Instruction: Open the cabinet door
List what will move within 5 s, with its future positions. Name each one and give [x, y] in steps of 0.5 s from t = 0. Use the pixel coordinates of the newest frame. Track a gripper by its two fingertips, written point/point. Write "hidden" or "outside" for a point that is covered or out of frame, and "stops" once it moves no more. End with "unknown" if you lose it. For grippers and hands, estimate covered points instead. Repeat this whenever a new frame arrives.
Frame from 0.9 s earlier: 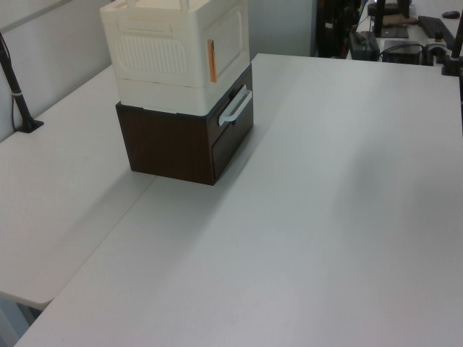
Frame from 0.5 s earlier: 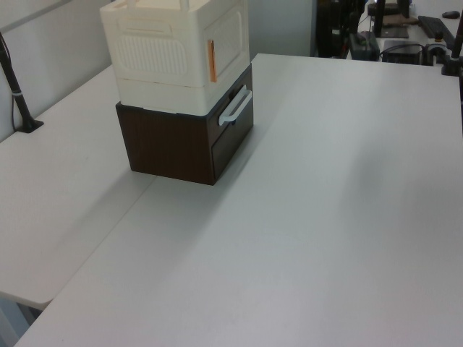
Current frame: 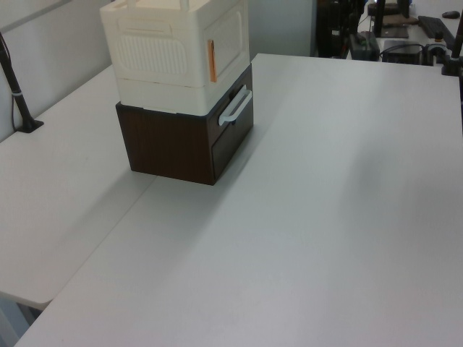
cream cabinet door with orange handle: [226, 43] [226, 43] [226, 43] [226, 43] [226, 43] [226, 43] [226, 43] [227, 43] [237, 43] [261, 41] [277, 37]
gripper: [353, 34]/[337, 45] [326, 48]/[312, 59] [278, 60]/[265, 71] [246, 57]/[232, 67] [232, 56]/[217, 67] [224, 62]/[212, 70] [216, 67]/[213, 70] [217, 66]/[214, 69] [240, 67]/[238, 69] [289, 64]/[286, 66] [334, 45]/[324, 56]

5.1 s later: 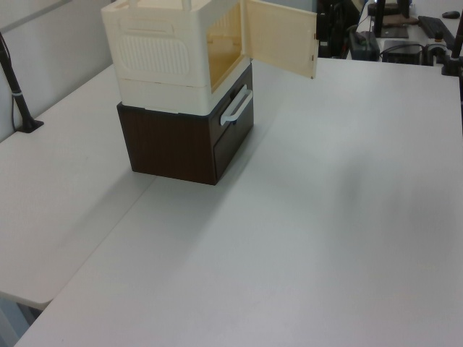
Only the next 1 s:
cream cabinet door with orange handle: [280, 36] [286, 32] [291, 26]
gripper: [337, 42]/[326, 55] [350, 37]/[336, 50] [360, 33]/[346, 46]

